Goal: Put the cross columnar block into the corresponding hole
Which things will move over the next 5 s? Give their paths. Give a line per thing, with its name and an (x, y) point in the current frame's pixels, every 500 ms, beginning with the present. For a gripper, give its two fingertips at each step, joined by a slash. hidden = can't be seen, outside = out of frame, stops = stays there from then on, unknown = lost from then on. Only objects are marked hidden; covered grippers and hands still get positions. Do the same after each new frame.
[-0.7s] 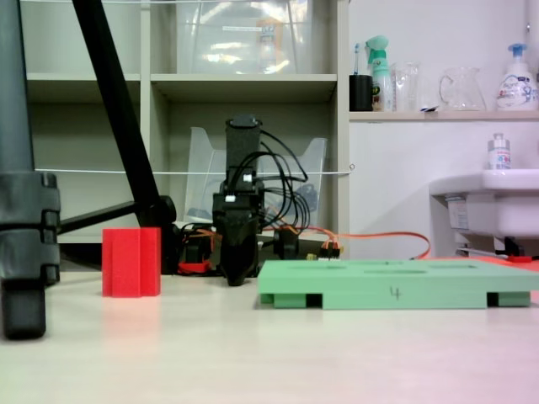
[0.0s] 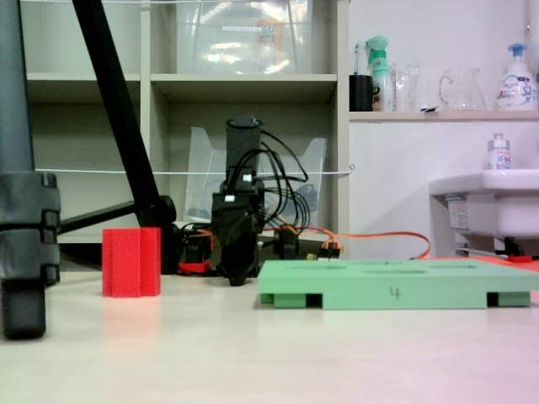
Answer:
red cross-shaped block: (131, 262) (131, 262) (131, 262) (131, 262) (131, 262) (131, 262) (136, 253) (143, 237) (227, 188) (333, 205) (365, 220)
black robot gripper: (235, 284)/(239, 282) (204, 234)/(239, 243) (158, 212)/(215, 228) (115, 206)/(188, 225) (107, 221)/(179, 238) (98, 236)/(170, 251) (103, 231)/(172, 244) (116, 215)/(183, 225) (200, 168)/(263, 177) (302, 188)/(363, 192) (333, 204)/(394, 205)

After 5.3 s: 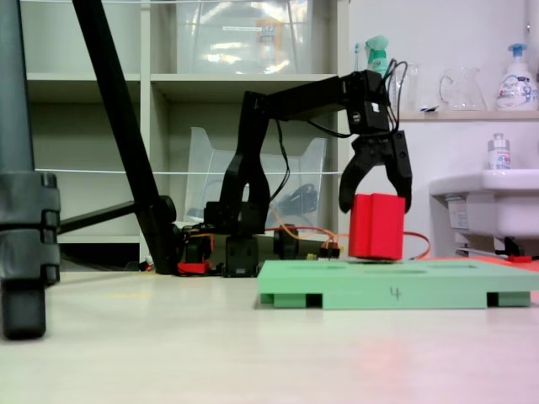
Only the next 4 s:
red cross-shaped block: (377, 227) (378, 229) (376, 233) (380, 253) (377, 258) stops
black robot gripper: (345, 211)/(406, 211) (346, 213)/(408, 213) (344, 216)/(406, 217) (349, 235)/(411, 238) (345, 222)/(411, 228) (288, 153)/(293, 153) (222, 271)/(227, 271) (229, 284)/(233, 283) (229, 284)/(233, 283)

